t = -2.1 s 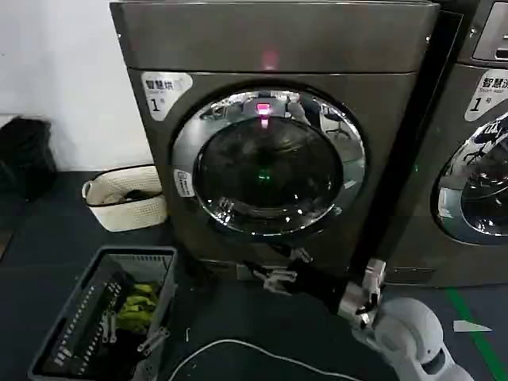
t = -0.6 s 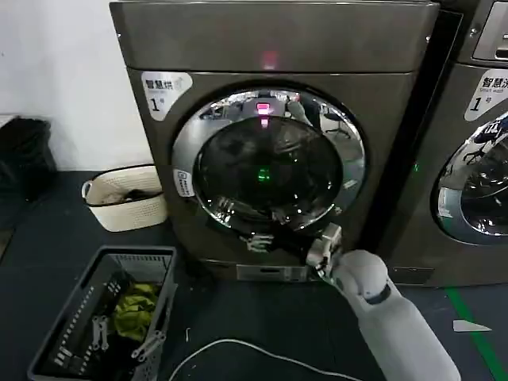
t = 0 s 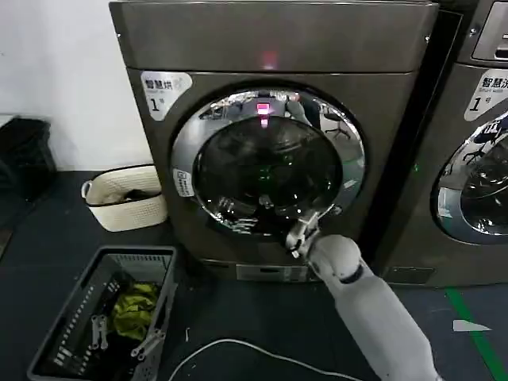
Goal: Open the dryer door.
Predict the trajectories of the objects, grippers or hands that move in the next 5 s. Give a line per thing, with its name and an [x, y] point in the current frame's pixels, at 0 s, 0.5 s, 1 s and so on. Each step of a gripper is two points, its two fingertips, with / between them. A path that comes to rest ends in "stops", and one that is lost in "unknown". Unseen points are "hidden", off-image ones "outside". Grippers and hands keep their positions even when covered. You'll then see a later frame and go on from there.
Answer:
round chrome and glass dryer door: [268, 163] [268, 163] [268, 163] [268, 163] [268, 163] [268, 163] [263, 168] [256, 180] [256, 197] [268, 215] [284, 224]
left gripper: [107, 302]/[161, 315] [107, 302]/[161, 315] [106, 302]/[160, 315] [105, 303]/[160, 315] [105, 303]/[160, 316] [104, 304]/[159, 316] [98, 303]/[153, 313] [82, 290]/[137, 304] [63, 259]/[108, 278] [73, 243]/[115, 260] [120, 230]/[158, 248]
right gripper: [217, 220]/[242, 202] [203, 209]/[229, 195] [193, 204]/[221, 191] [188, 203]/[214, 189] [182, 203]/[208, 188] [176, 207]/[200, 189] [167, 228]/[187, 201] [169, 257]/[182, 222] [183, 297]/[190, 247] [219, 334]/[217, 271] [272, 325]/[265, 270]

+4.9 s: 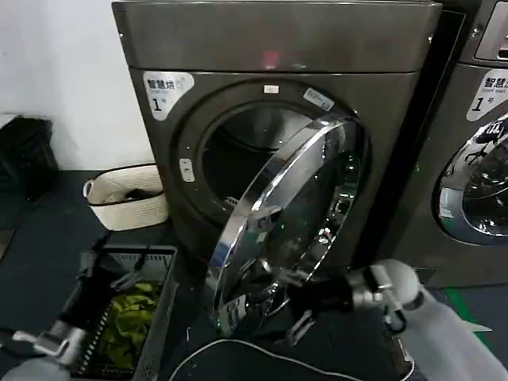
round chrome and glass dryer door: [284, 224] [284, 225] [288, 228] [317, 232] [384, 239] [451, 246] [465, 216] [468, 213] [468, 216] stops
left gripper: [109, 233]/[148, 247] [163, 221]/[195, 248] [214, 214]/[241, 245] [271, 216]/[293, 252] [329, 218]/[353, 260] [387, 221]/[414, 268] [423, 221]/[443, 264] [406, 237]/[420, 280] [327, 262]/[330, 299] [223, 263]/[217, 289] [146, 273]/[134, 289]
right gripper: [260, 337]/[252, 278] [326, 304]/[330, 257] [371, 307]/[388, 264] outside outside outside outside outside outside outside outside

